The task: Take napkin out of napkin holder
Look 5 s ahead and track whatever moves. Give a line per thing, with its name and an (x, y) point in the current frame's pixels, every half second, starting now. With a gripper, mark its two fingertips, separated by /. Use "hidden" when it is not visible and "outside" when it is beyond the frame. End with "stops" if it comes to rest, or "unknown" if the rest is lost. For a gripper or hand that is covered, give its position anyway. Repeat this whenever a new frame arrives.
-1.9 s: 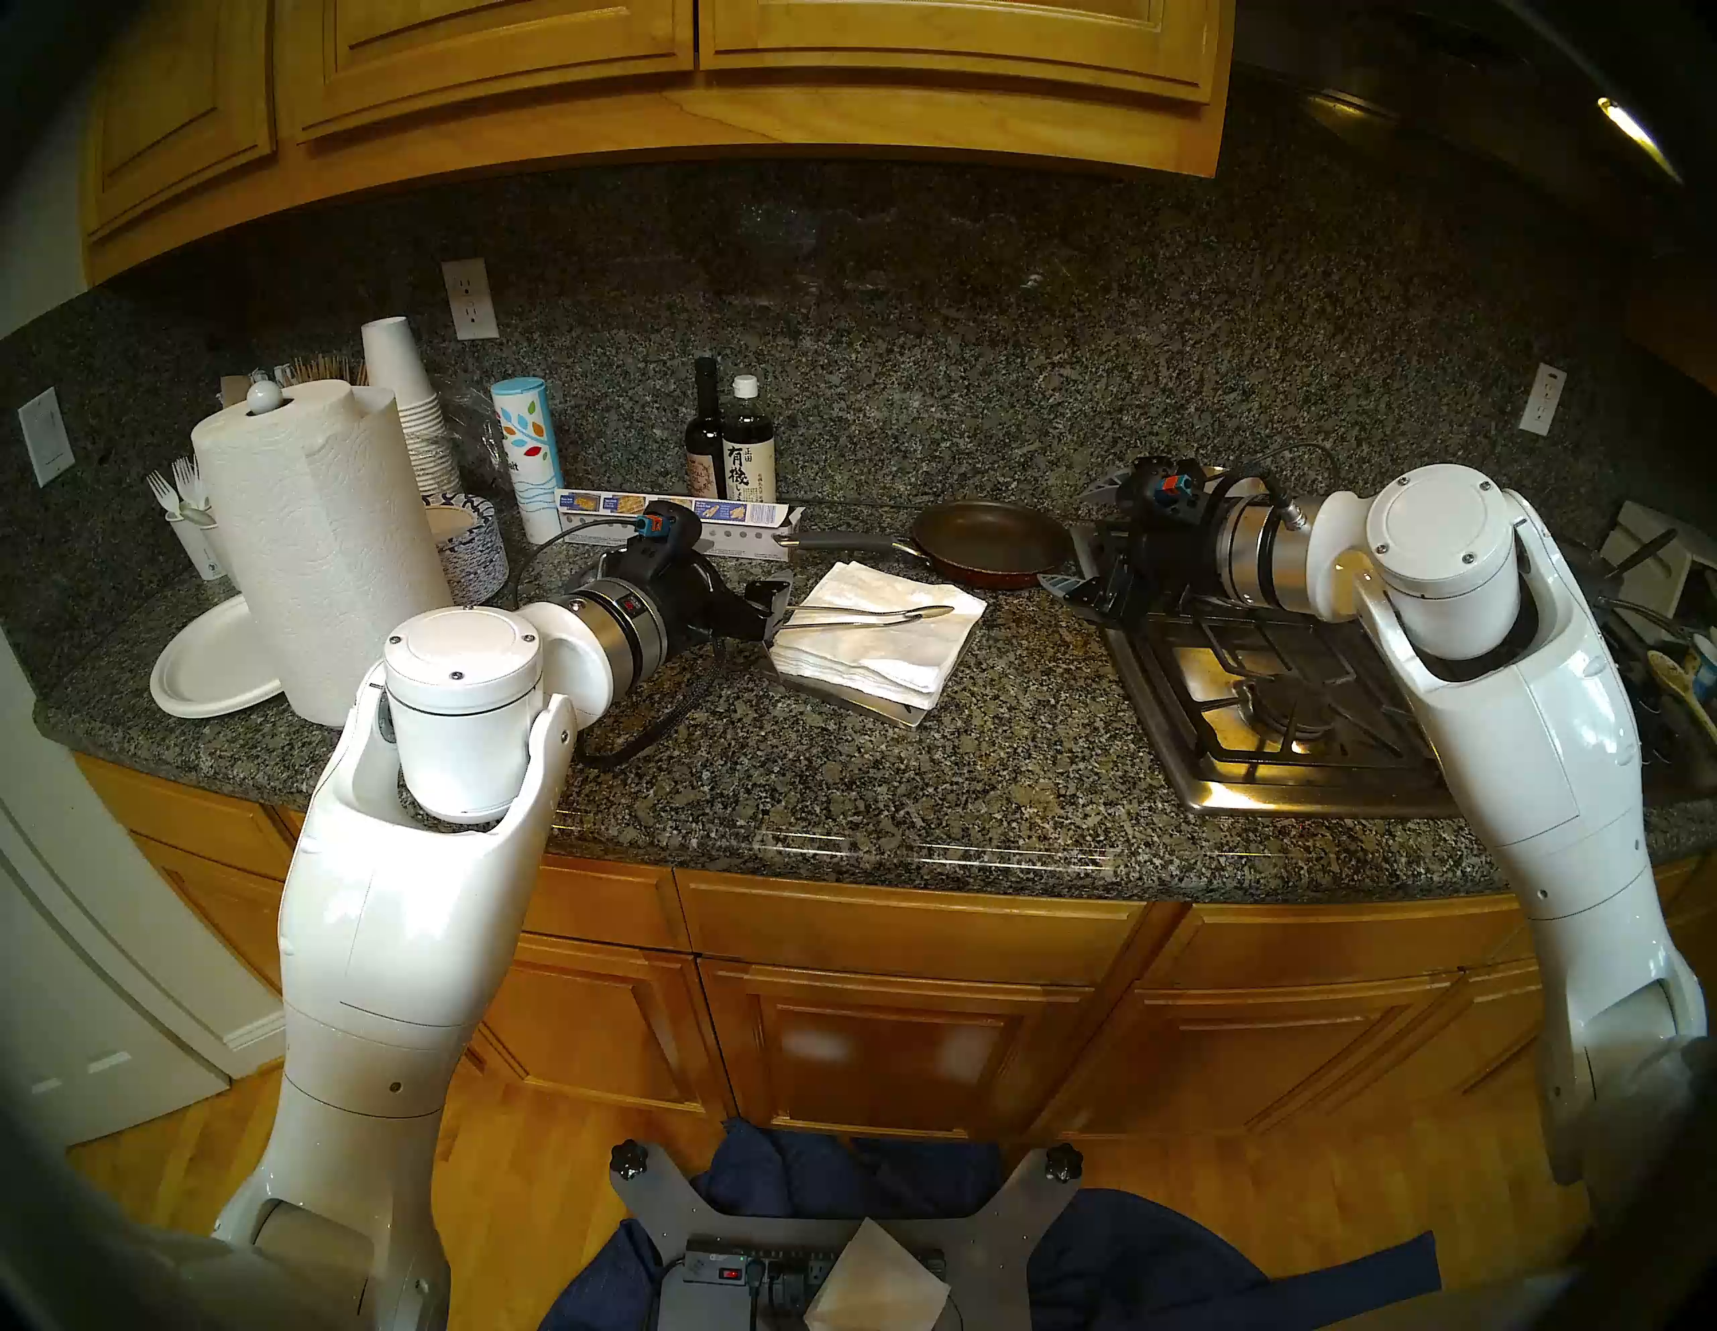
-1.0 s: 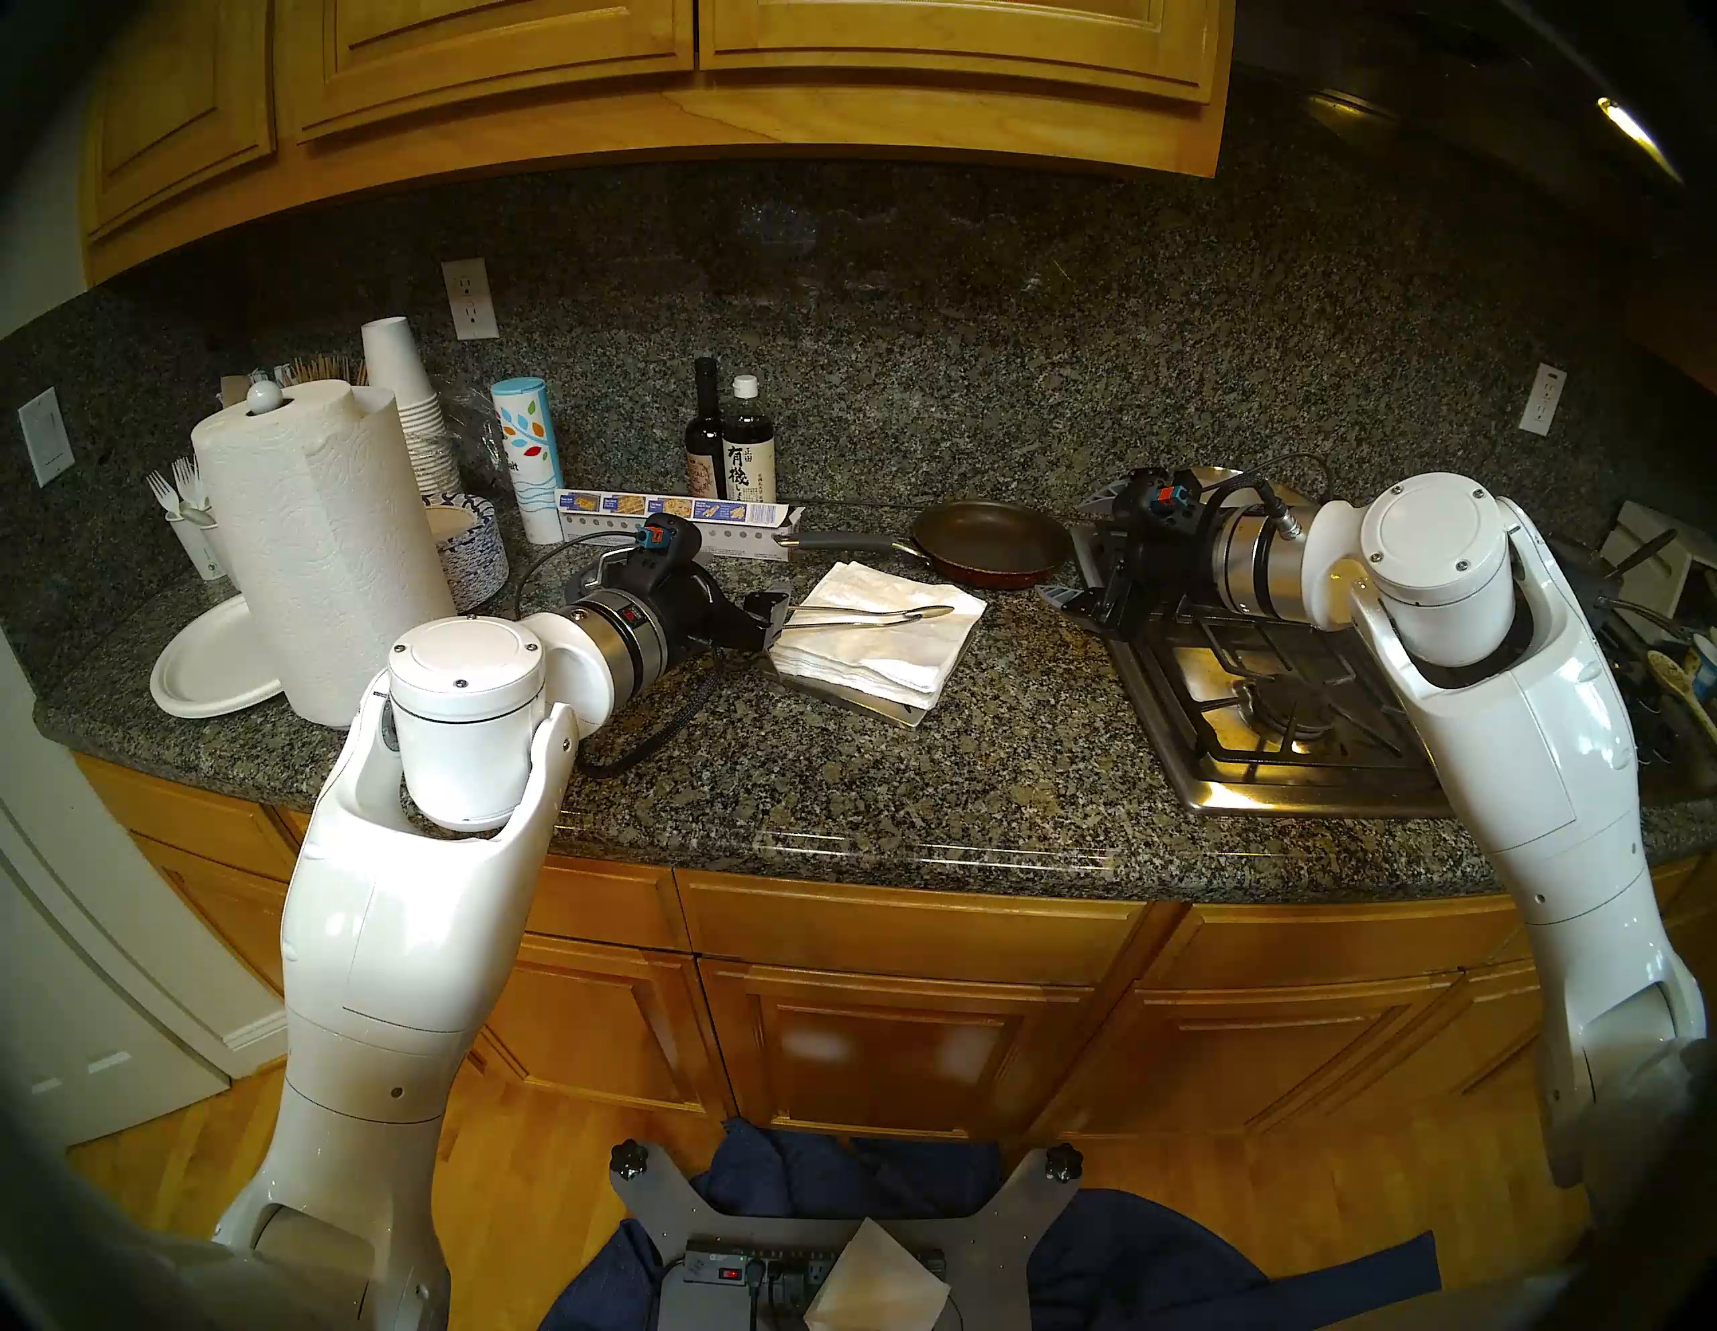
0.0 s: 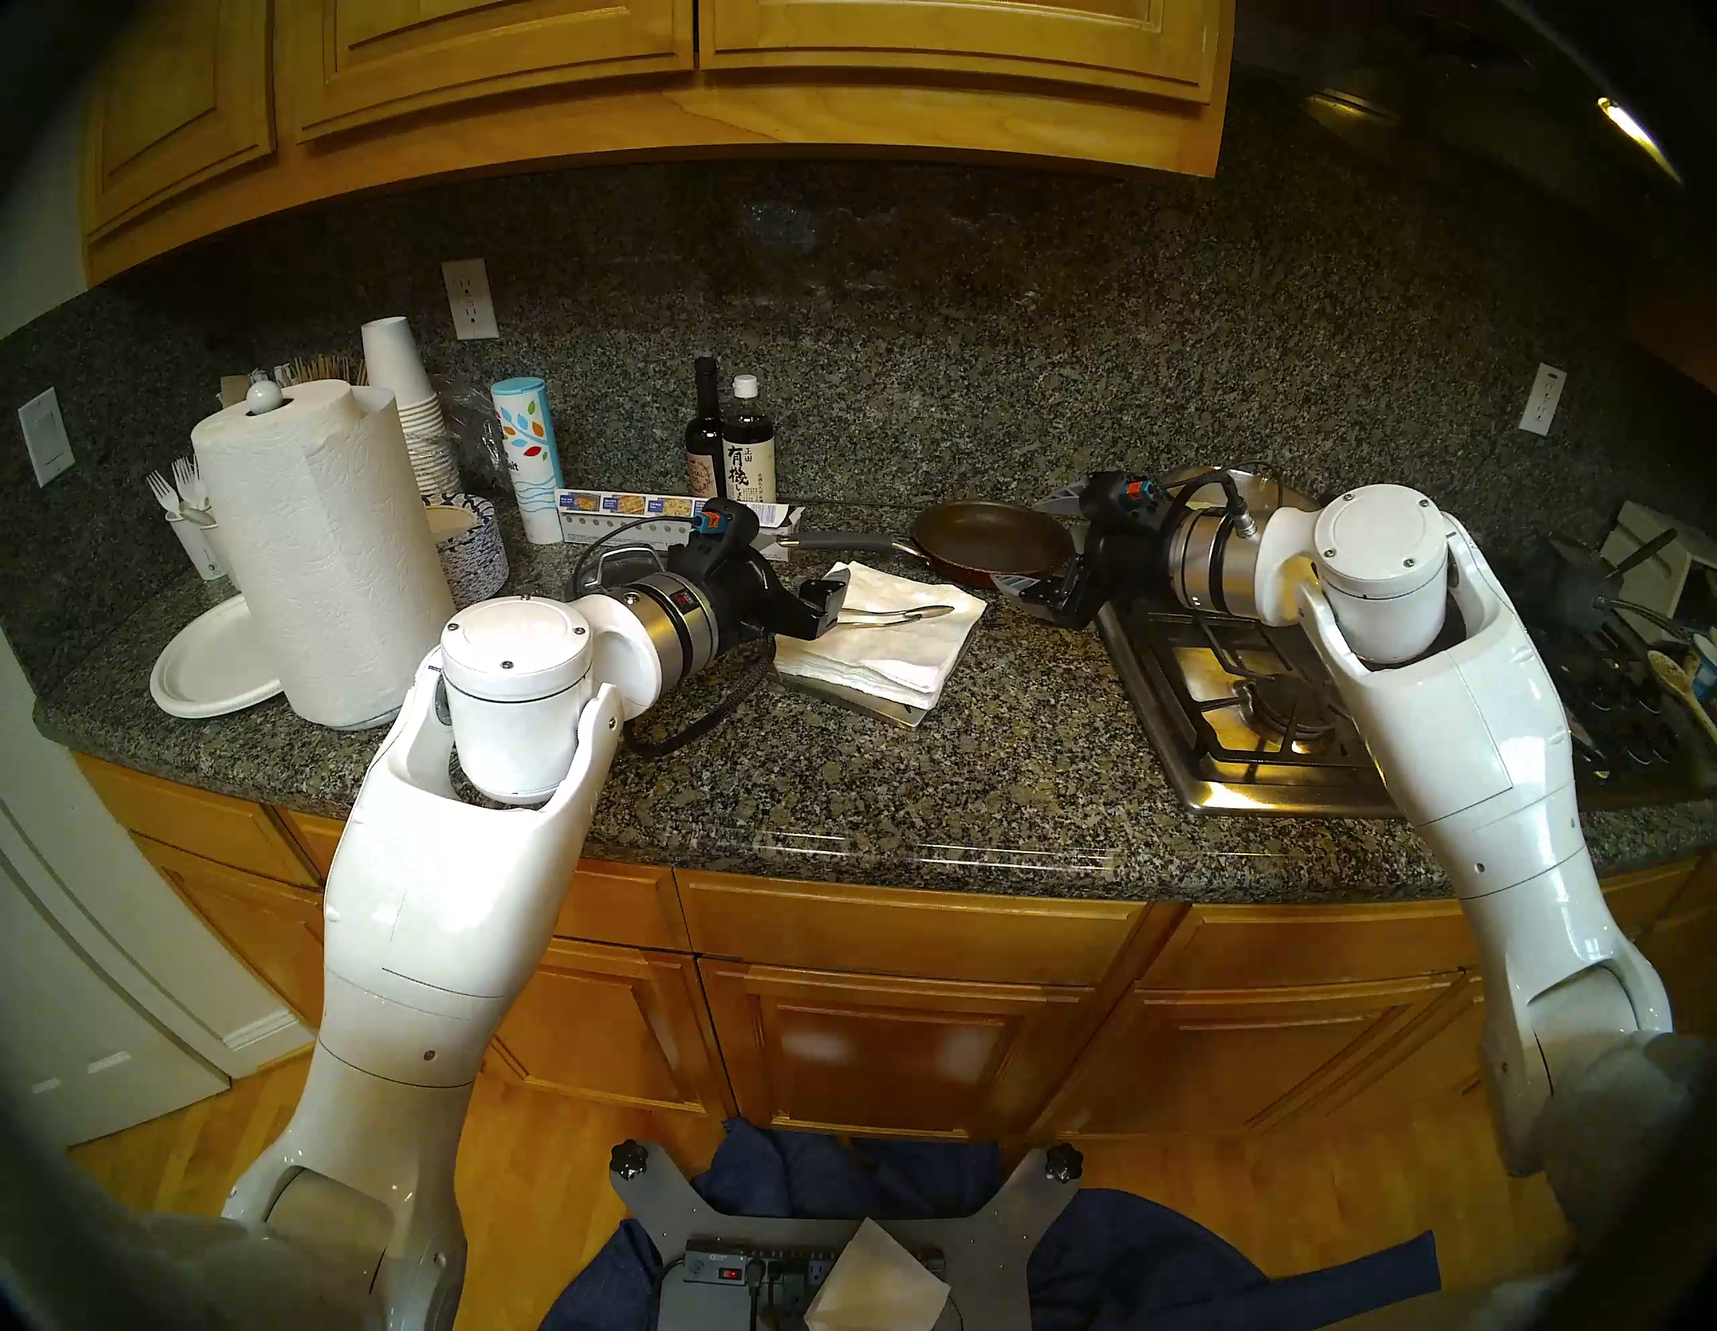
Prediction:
robot's right gripper: (1071, 509)/(1032, 578) (1030, 537)/(1002, 599) (1006, 558)/(994, 590) (986, 575)/(977, 606) (980, 579)/(974, 604) (971, 580)/(964, 613) (962, 590)/(958, 614) (959, 595)/(957, 612) (965, 594)/(962, 619) (964, 599)/(962, 616) (961, 574)/(960, 589)

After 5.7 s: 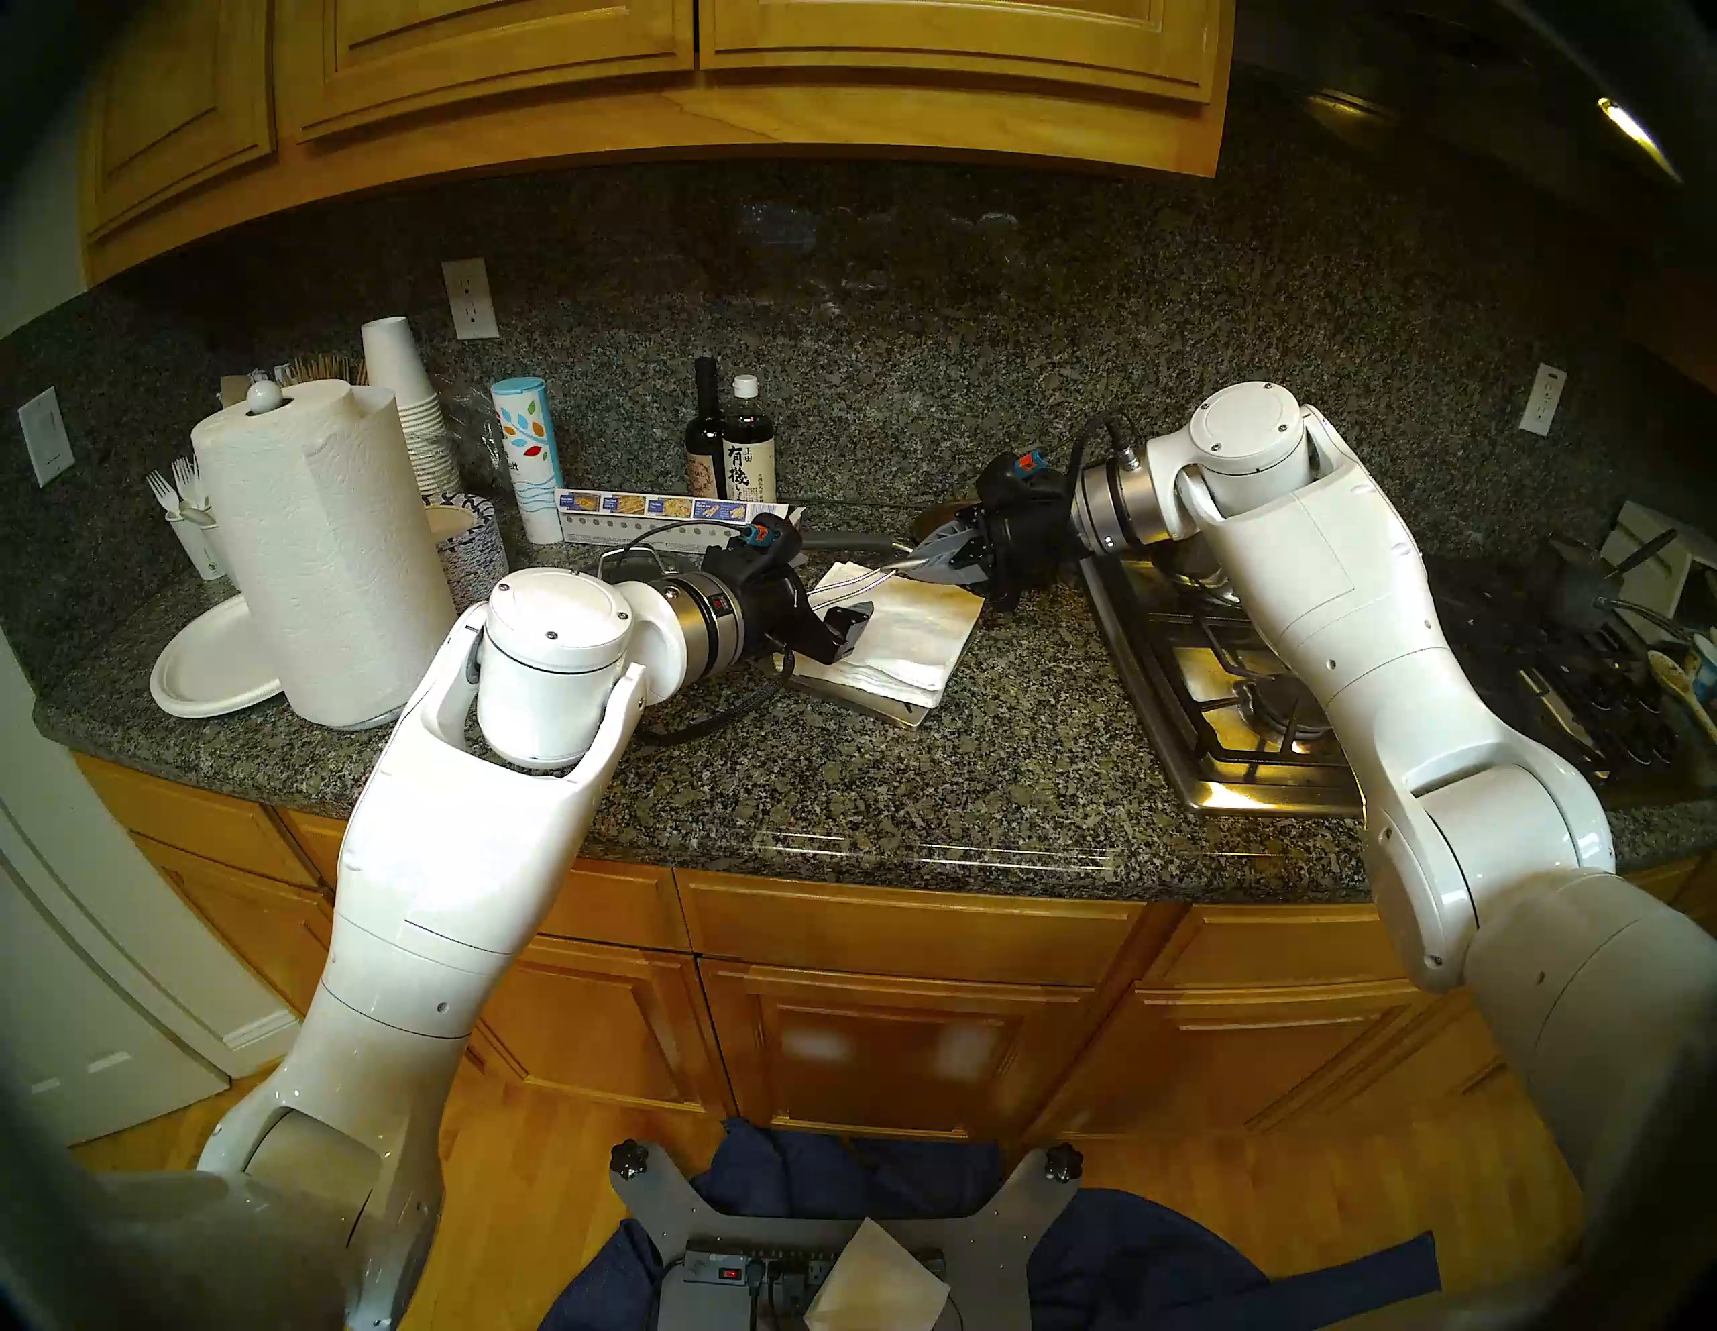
napkin holder's hinged wire arm: (840, 593) (829, 584) (826, 582) (810, 578) (790, 573) (782, 573) (778, 575) (774, 577) (762, 577) stops
robot's left gripper: (784, 559)/(848, 607) (805, 551)/(869, 605) (796, 527)/(859, 585) (756, 512)/(819, 567) (731, 504)/(797, 558) (714, 507)/(783, 560) (733, 503)/(808, 548) (725, 514)/(798, 549) (699, 496)/(767, 522) (686, 491)/(755, 515) (683, 490)/(752, 514)
robot's right gripper: (948, 546)/(947, 561) (932, 531)/(930, 547) (925, 526)/(924, 543) (930, 516)/(928, 536) (939, 515)/(935, 554) (940, 557)/(937, 604) (956, 601)/(952, 656) (960, 614)/(954, 681) (953, 624)/(947, 689) stops

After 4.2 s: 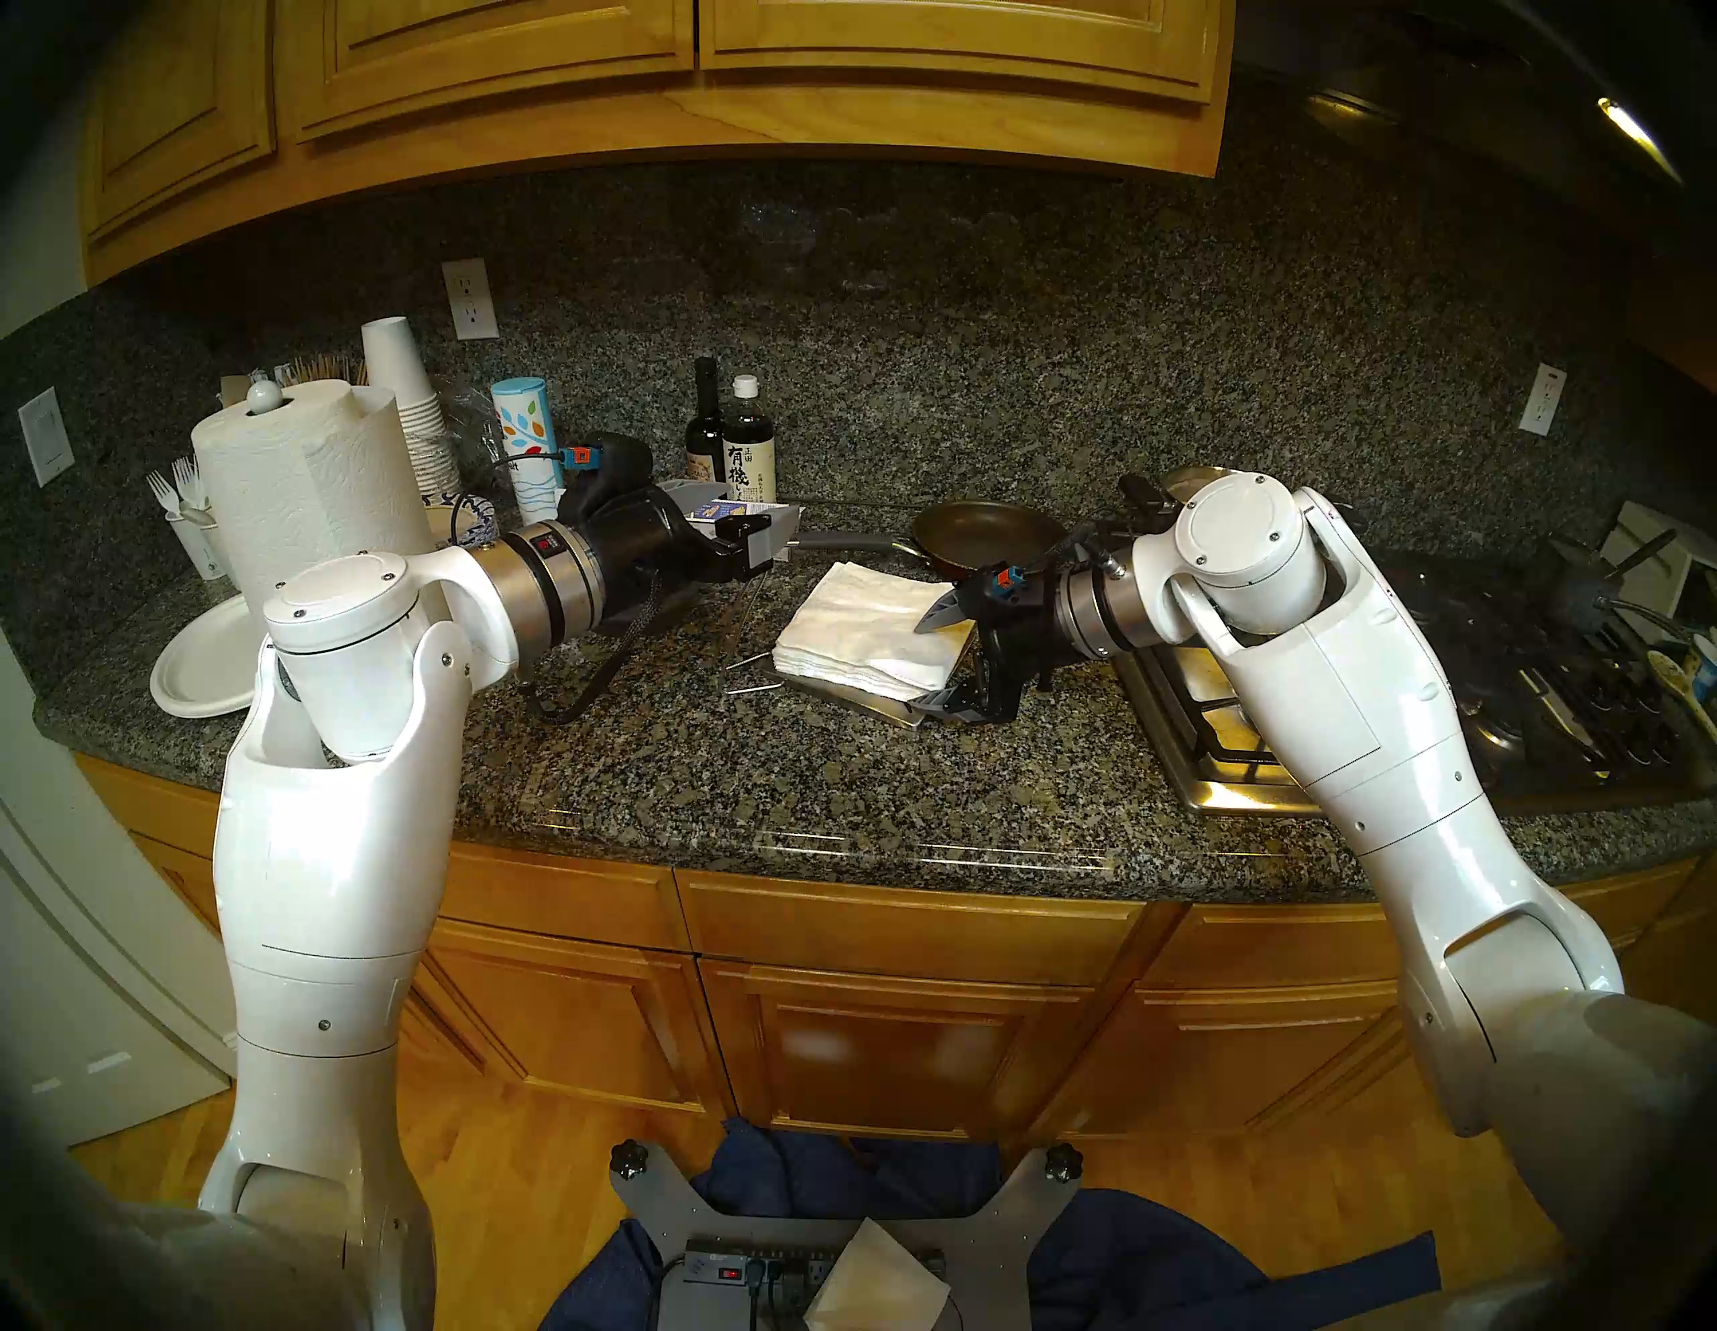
stack of white napkins: (877, 633) (877, 633) (877, 633) (877, 633) (877, 633) (876, 632) (875, 631) (877, 629) (879, 626) (893, 627) (927, 631)
robot's right gripper: (950, 622)/(945, 691) (949, 621)/(948, 693) (943, 615)/(943, 690) (940, 610)/(941, 688) (932, 616)/(935, 694) (930, 616)/(934, 693) (925, 618)/(931, 691) (930, 629)/(935, 684) (938, 632)/(941, 667) (954, 645)/(954, 652) (983, 638)/(984, 645)

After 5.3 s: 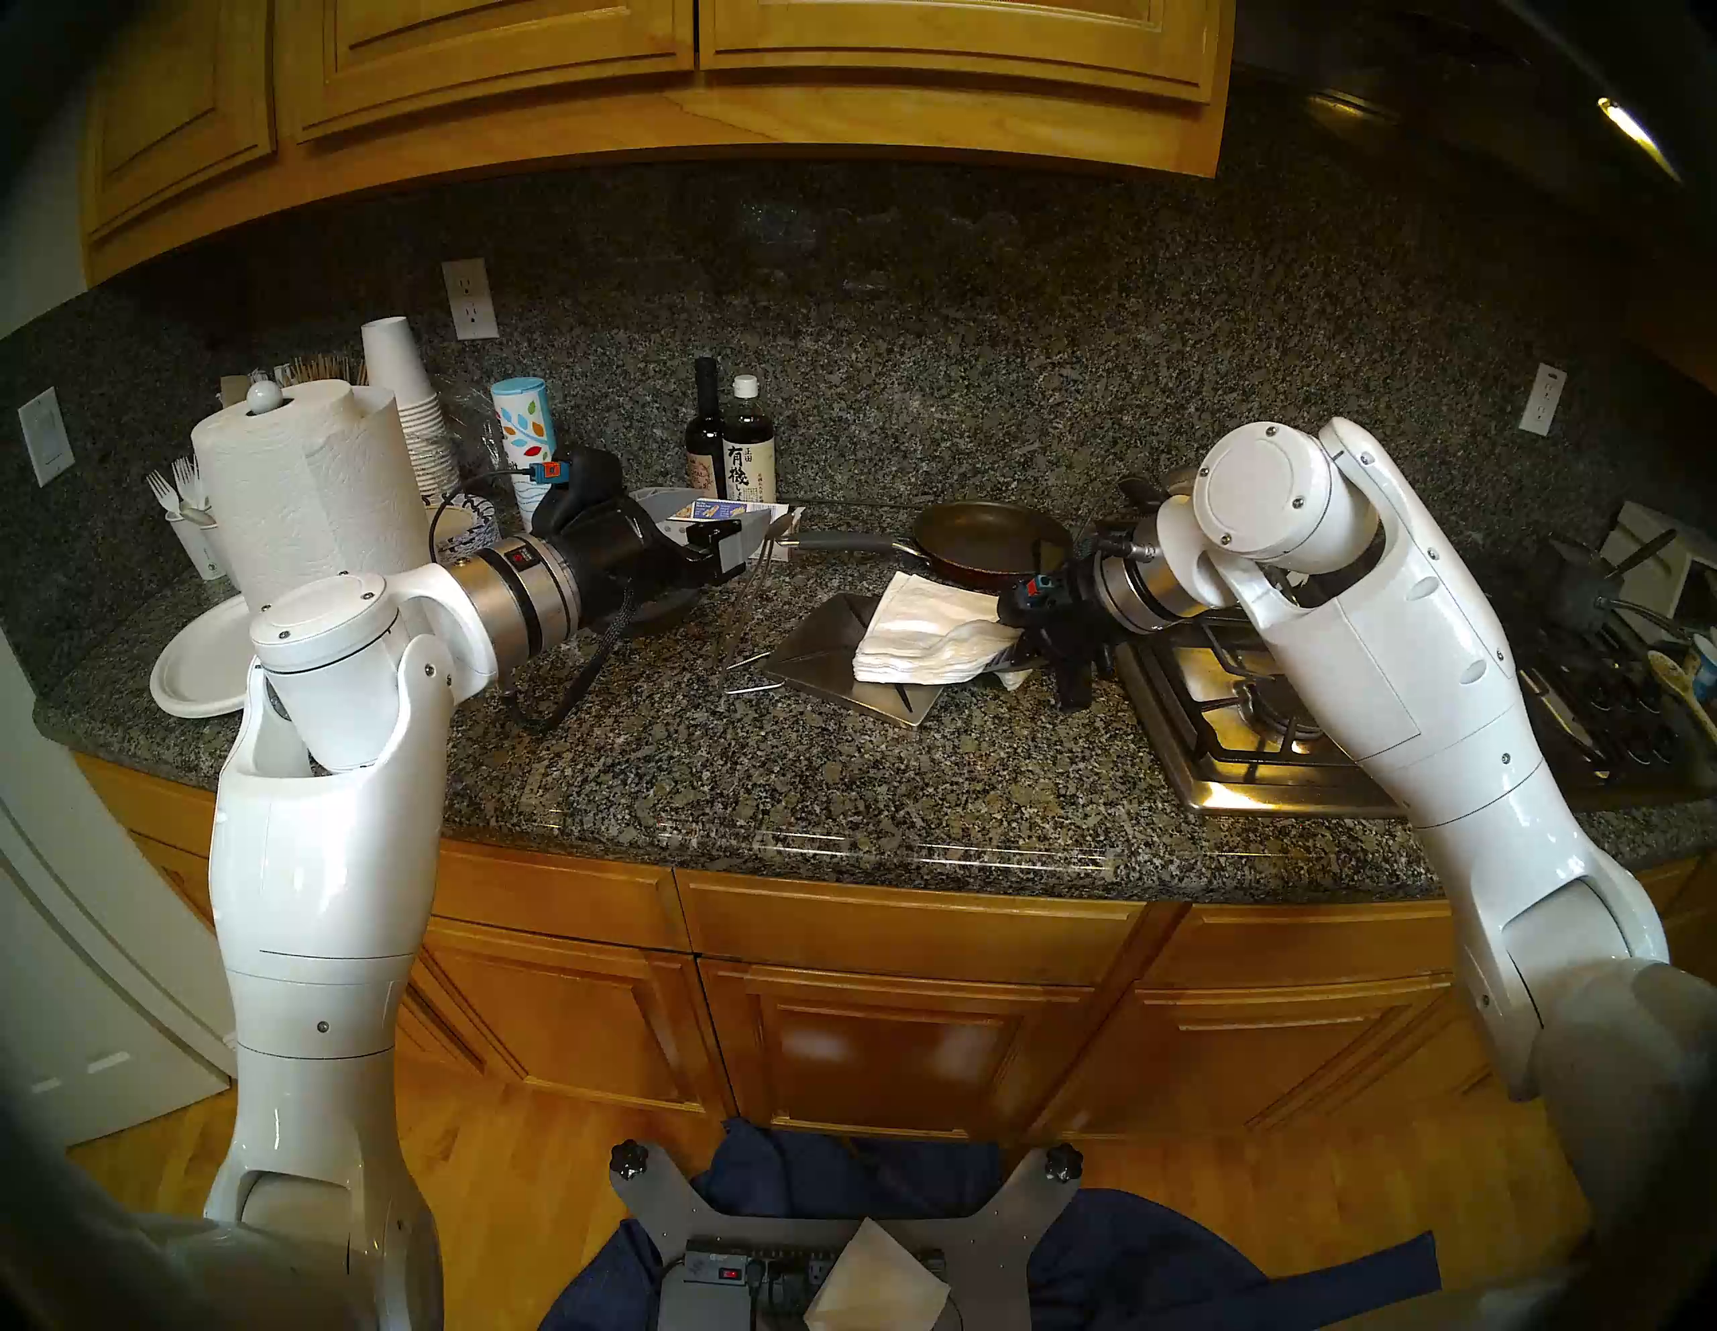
stack of white napkins: (950, 633) (998, 652) (1037, 665) (1063, 676) stops
robot's right gripper: (1016, 642)/(1017, 649) (1071, 663)/(1072, 670) (1113, 676)/(1115, 683) (1131, 697)/(1132, 704) (1139, 679)/(1144, 715) (1154, 571)/(1156, 662) (1134, 512)/(1116, 596) (1087, 484)/(1056, 559) (1063, 510)/(1049, 537) (1041, 528)/(1028, 556) (950, 563)/(940, 590)

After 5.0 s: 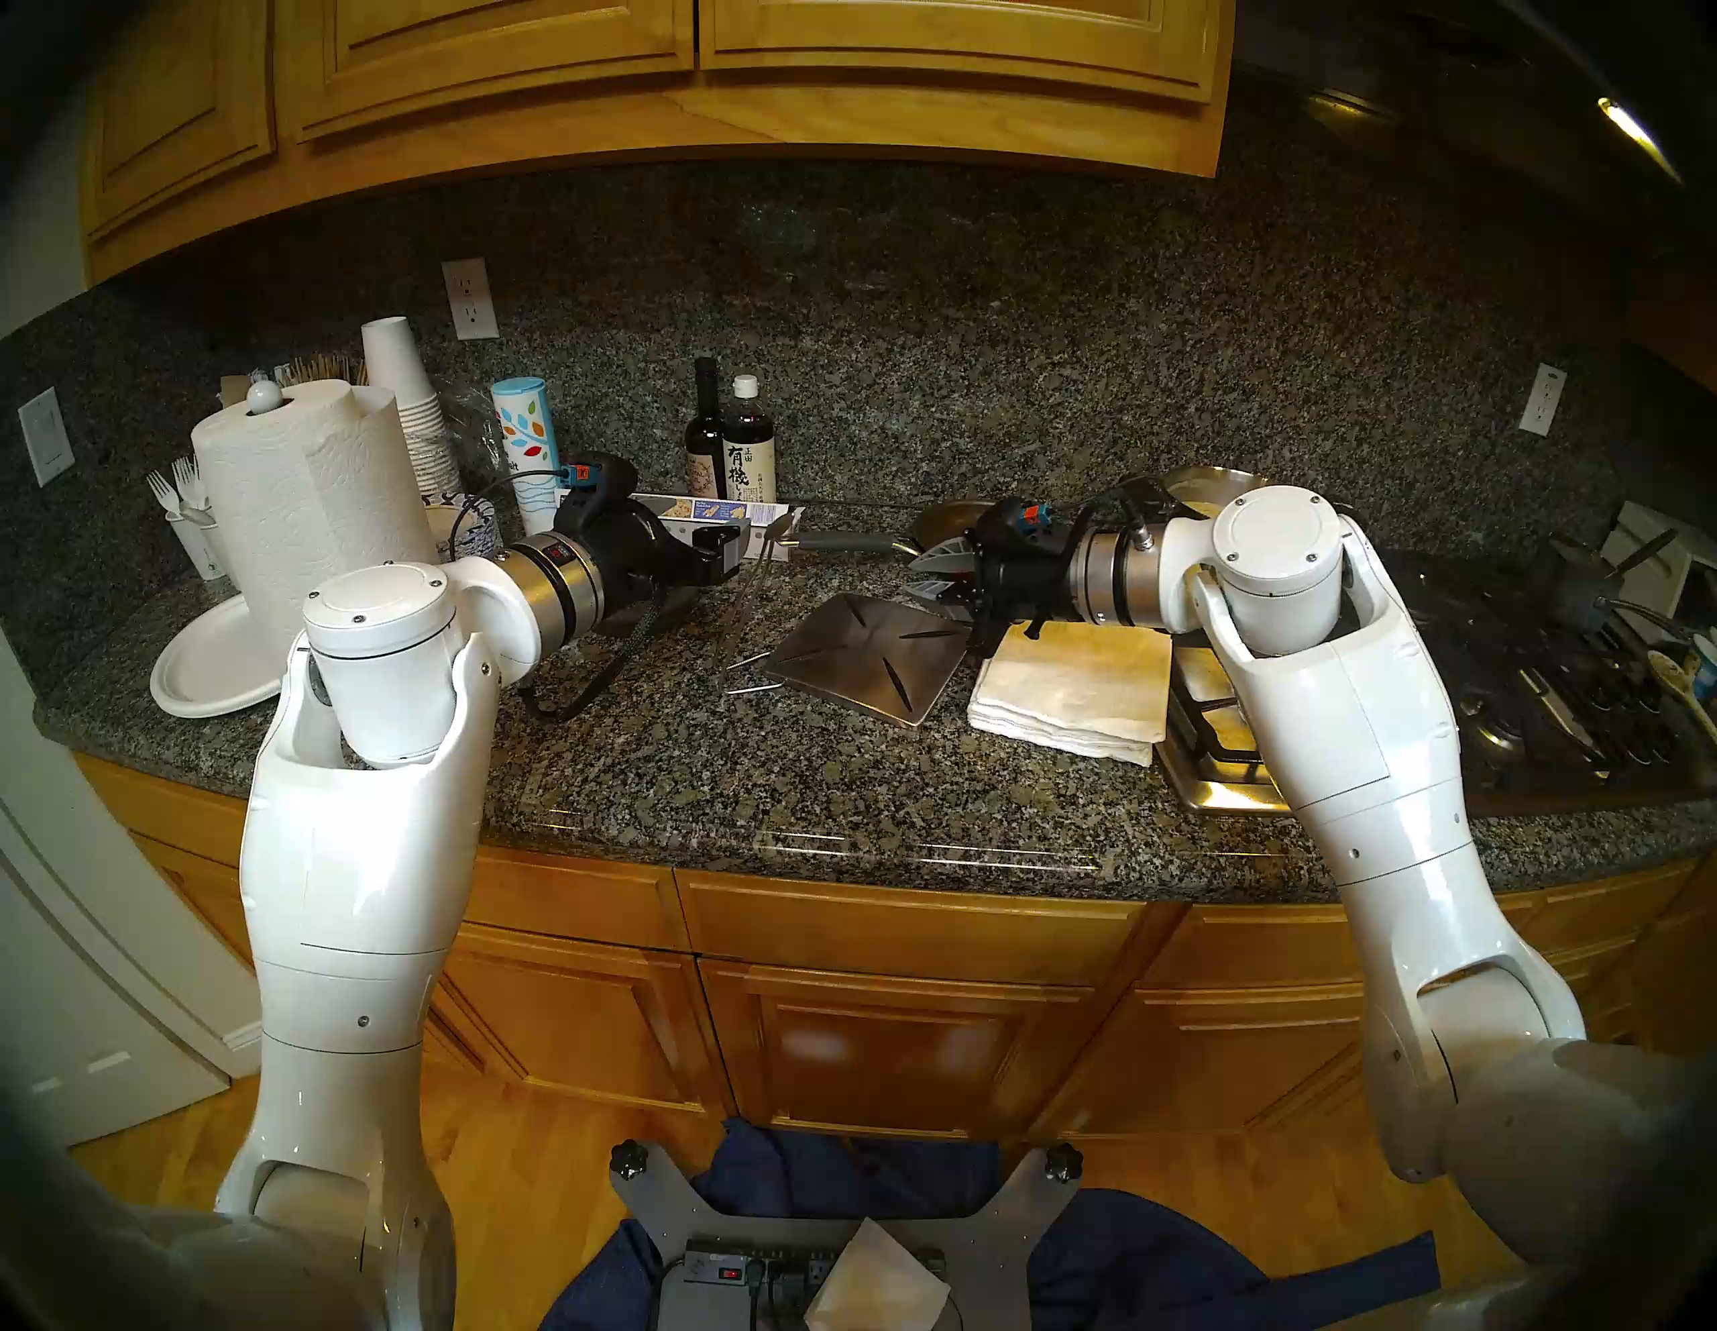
napkin holder's hinged wire arm: (759, 577) (760, 577) (763, 577) (773, 580) (794, 587) (812, 593) (824, 594) (831, 597) (841, 603) (849, 613) (857, 619)
robot's left gripper: (646, 507)/(721, 528) (661, 517)/(737, 539) (664, 516)/(740, 538) (695, 521)/(770, 544) (716, 524)/(790, 548) (701, 506)/(777, 528) (675, 470)/(755, 487) (649, 453)/(733, 466) (637, 454)/(722, 466) (649, 459)/(733, 471) (659, 464)/(742, 476)
robot's right gripper: (950, 563)/(940, 590) (915, 549)/(906, 574) (894, 543)/(887, 563) (881, 545)/(874, 563) (883, 540)/(876, 558) (899, 557)/(892, 574) (919, 567)/(912, 585) (926, 588)/(919, 605) (933, 605)/(926, 622) (946, 619)/(939, 637) (963, 612)/(957, 634)

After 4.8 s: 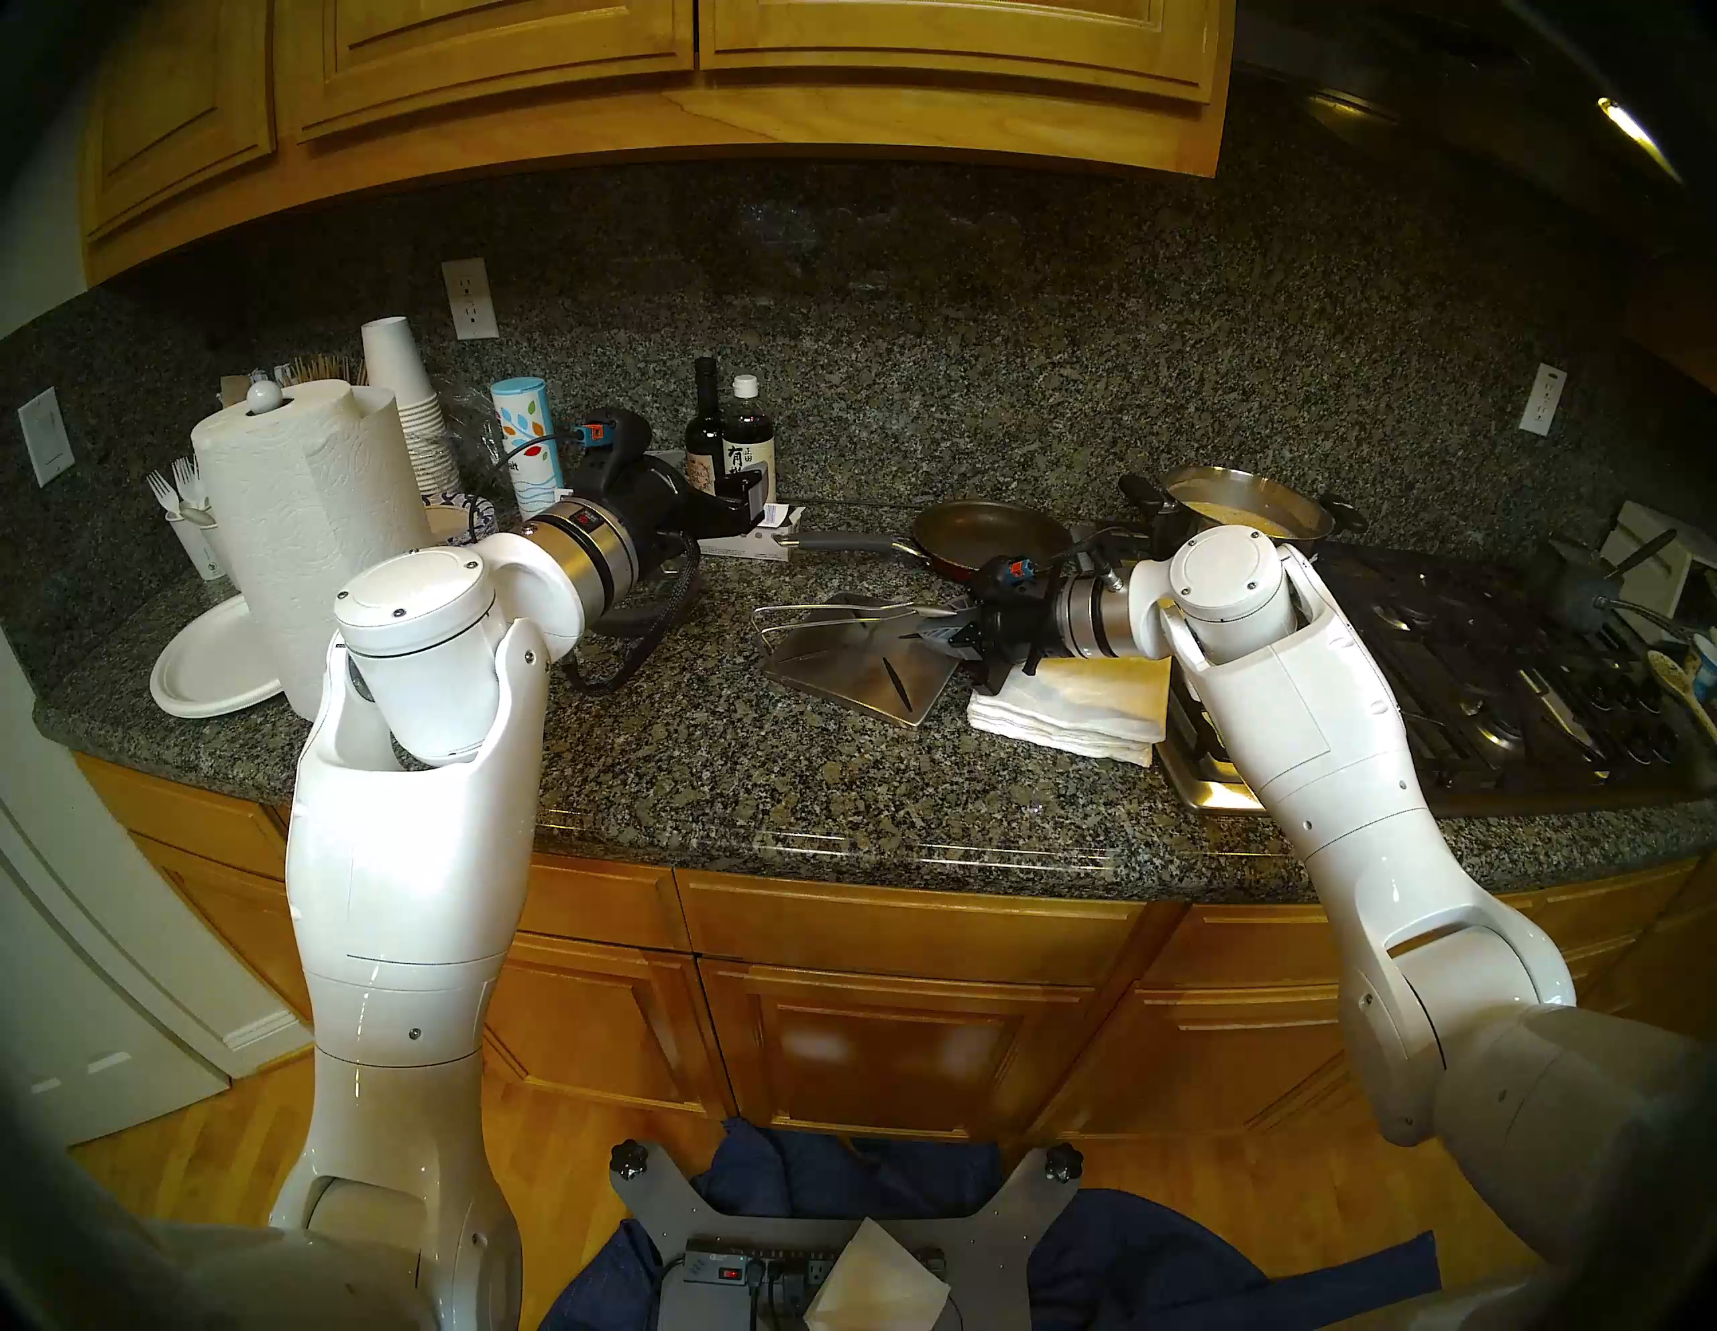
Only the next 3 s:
robot's left gripper: (656, 462)/(740, 474) (658, 466)/(740, 477) (674, 474)/(755, 486) stops
robot's right gripper: (957, 617)/(951, 636) (978, 606)/(971, 627) (1005, 558)/(996, 580) (1056, 490)/(1043, 511) (1076, 470)/(1051, 505) stops

